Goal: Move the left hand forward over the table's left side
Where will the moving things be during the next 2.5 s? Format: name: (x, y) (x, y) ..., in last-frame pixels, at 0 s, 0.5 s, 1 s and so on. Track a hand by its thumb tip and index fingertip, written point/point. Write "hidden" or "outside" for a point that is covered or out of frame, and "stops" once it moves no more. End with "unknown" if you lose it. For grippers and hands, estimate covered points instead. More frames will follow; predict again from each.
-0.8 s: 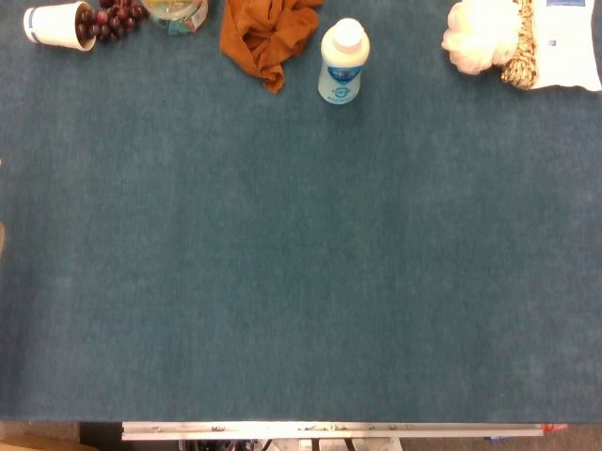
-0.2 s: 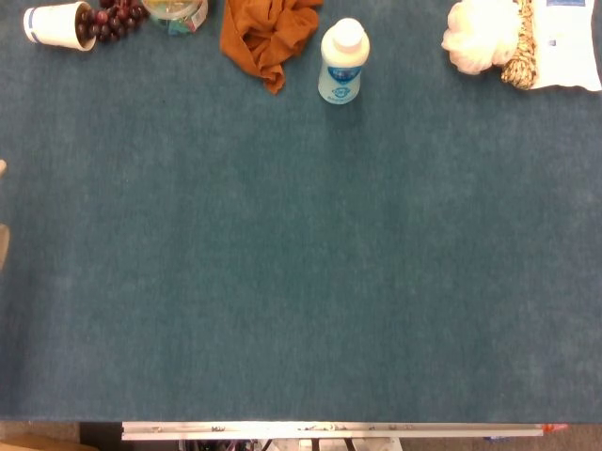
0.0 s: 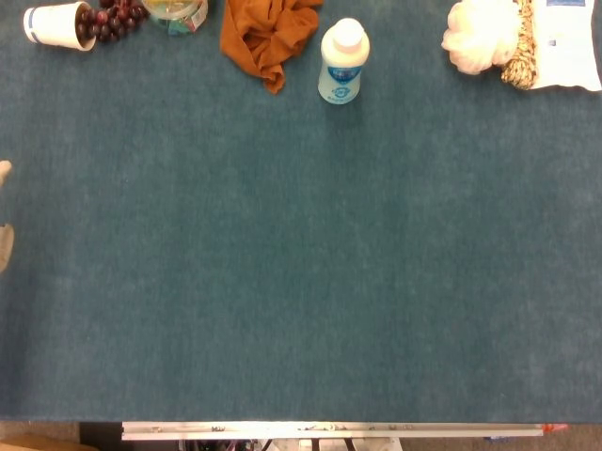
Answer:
five-fingered robot hand: (6, 225)/(10, 164) (16, 220)/(29, 165) (69, 209)/(101, 156) (123, 196)/(176, 147) (172, 179)/(239, 151) (205, 216)/(277, 208)

